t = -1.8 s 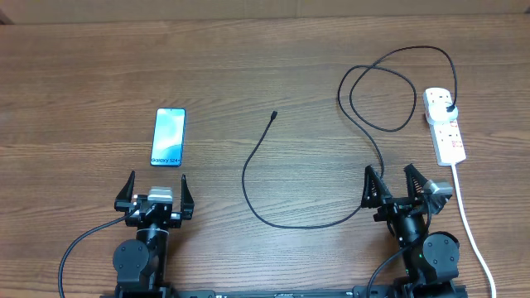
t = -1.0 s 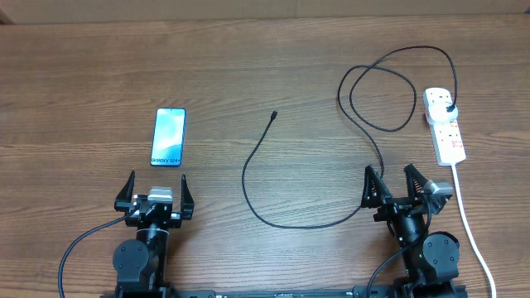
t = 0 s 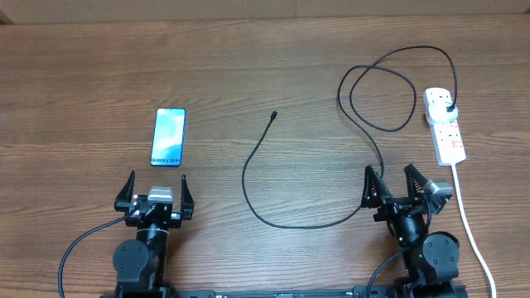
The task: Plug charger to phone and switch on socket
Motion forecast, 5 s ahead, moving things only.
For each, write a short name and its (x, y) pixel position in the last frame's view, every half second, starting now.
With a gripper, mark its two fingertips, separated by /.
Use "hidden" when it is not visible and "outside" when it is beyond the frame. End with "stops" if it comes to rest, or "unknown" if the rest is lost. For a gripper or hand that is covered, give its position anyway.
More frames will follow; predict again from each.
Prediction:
robot's left gripper: (136, 174)/(182, 177) (136, 174)/(182, 177) (136, 174)/(182, 177) (136, 174)/(182, 177) (136, 174)/(182, 177) (136, 174)/(182, 177) (136, 174)/(182, 177) (136, 174)/(182, 177) (135, 174)/(182, 177) (142, 172)/(188, 177) (139, 161)/(188, 168)

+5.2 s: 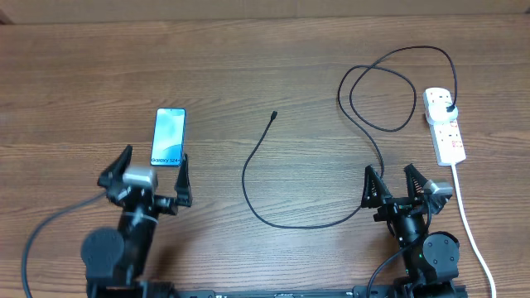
blue-screen Galaxy phone: (168, 137) (168, 137) (168, 137) (168, 137) (168, 137) (168, 137) (168, 137) (168, 137) (170, 139) (178, 142) (188, 139)
robot's left gripper: (133, 147)/(184, 154) (139, 115)/(188, 121) (144, 109)/(189, 110) (145, 114)/(187, 115) (154, 123)/(191, 125) (154, 128)/(190, 130) (153, 129)/(189, 130) (156, 135)/(191, 134) (158, 145)/(192, 138) (166, 152)/(192, 138) (176, 148)/(209, 134)

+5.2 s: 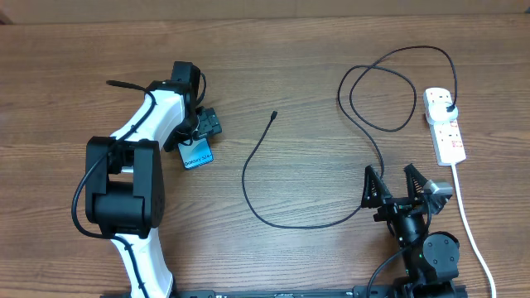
blue-screen Galaxy phone: (192, 138) (196, 137) (199, 139) (209, 135) (223, 131) (237, 127) (238, 127) (230, 126) (220, 129) (225, 120) (232, 115)
robot's left gripper: (178, 147)/(212, 135) (183, 146)/(211, 137) (185, 146)/(211, 138) (199, 145)/(224, 136) (228, 139)/(250, 123) (237, 140)/(255, 119) (237, 140)/(255, 118) (229, 141)/(245, 118) (217, 143)/(232, 119) (219, 128)/(234, 103) (229, 131)/(244, 105)

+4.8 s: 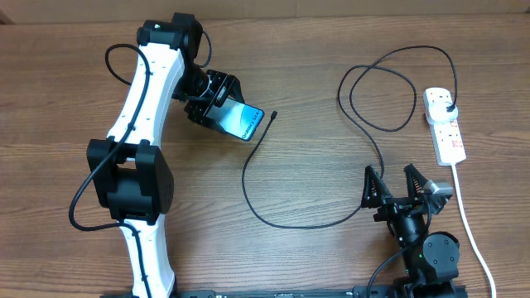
blue-screen Galaxy phone: (229, 114) (238, 116) (246, 115) (252, 111) (245, 112) stops
robot's left gripper: (227, 130)/(242, 104) (237, 131)/(251, 104) (246, 130)/(259, 101) (246, 124)/(257, 94) (240, 127)/(250, 97) stops
robot's right gripper: (370, 168)/(407, 166) (370, 168)/(407, 166) (370, 168)/(407, 166) (370, 168)/(407, 166) (370, 168)/(407, 166) (370, 168)/(407, 166) (368, 168)/(404, 166) (361, 174)/(395, 171) (367, 175)/(403, 173) (371, 155)/(412, 157) (367, 136)/(413, 142)

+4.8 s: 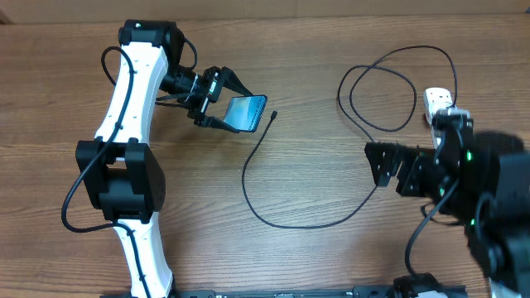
blue-screen Galaxy phone: (244, 113) (244, 113) (239, 114) (223, 122) (225, 127) (226, 128) (237, 132) (246, 132) (249, 132) (250, 132) (255, 131)
robot's left gripper: (240, 128)/(251, 97) (240, 128)/(251, 97) (237, 127)/(247, 97) (219, 136)/(228, 110) (222, 142)/(231, 117) (224, 142)/(233, 118) (236, 145)/(245, 121) (246, 145)/(255, 120) stops
robot's right gripper: (370, 148)/(415, 151) (395, 118)/(437, 137) (428, 109)/(461, 136) (395, 111)/(416, 127) (337, 118)/(353, 127) (285, 120)/(298, 133) (256, 127)/(267, 138) (253, 129)/(263, 138) (255, 129)/(261, 134) (257, 130)/(260, 132) (257, 130)/(258, 130)

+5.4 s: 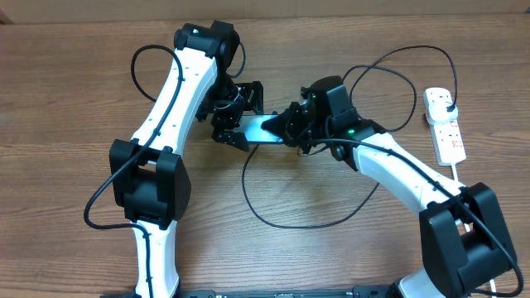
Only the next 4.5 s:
blue-screen Galaxy phone: (260, 129) (295, 125) (330, 123) (353, 119) (348, 99) (328, 79) (310, 63) (303, 60) stops
robot's left gripper: (248, 150)/(260, 115) (250, 140)/(272, 105) (256, 125)/(284, 94) (260, 107)/(284, 77) (273, 88)/(291, 59) (278, 70)/(293, 39) (278, 67)/(294, 35) (285, 49)/(295, 27) (294, 46)/(298, 37) (295, 43)/(295, 42)
robot's right gripper: (266, 127)/(267, 127) (300, 127)/(300, 127) (333, 121)/(333, 121) (369, 119)/(369, 119) (362, 97)/(362, 97) (334, 80)/(334, 80) (313, 53)/(313, 53) (305, 60)/(305, 60) stops

